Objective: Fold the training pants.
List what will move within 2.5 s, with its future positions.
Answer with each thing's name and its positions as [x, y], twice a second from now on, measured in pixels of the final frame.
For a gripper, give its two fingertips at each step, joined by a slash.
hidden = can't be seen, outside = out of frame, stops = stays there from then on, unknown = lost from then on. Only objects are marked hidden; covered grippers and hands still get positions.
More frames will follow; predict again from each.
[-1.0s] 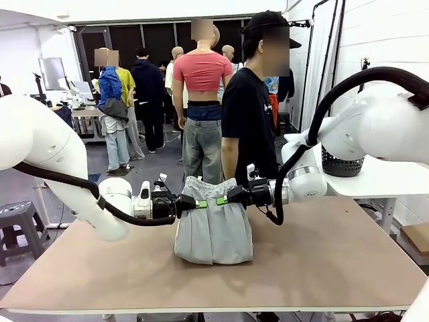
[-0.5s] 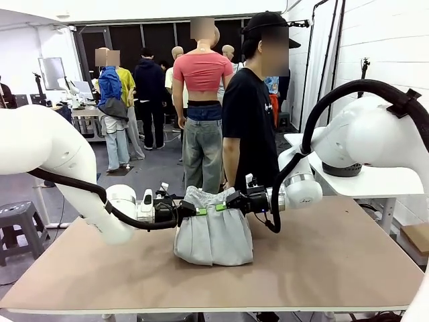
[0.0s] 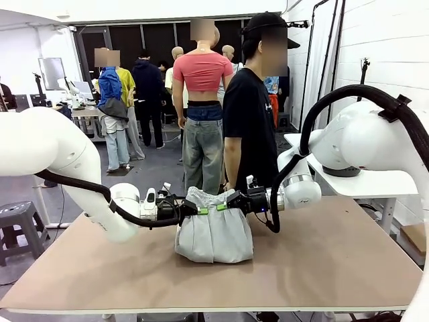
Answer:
robot's left gripper: [208, 213]/[208, 214] [208, 208]/[208, 209] [209, 212]/[208, 214] [199, 209]/[196, 216] [185, 199]/[179, 213] [169, 185]/[160, 199]
robot's right gripper: [217, 211]/[217, 209] [217, 206]/[217, 205] [218, 211]/[217, 209] [228, 213]/[225, 204] [252, 208]/[241, 193] [261, 197]/[248, 182]

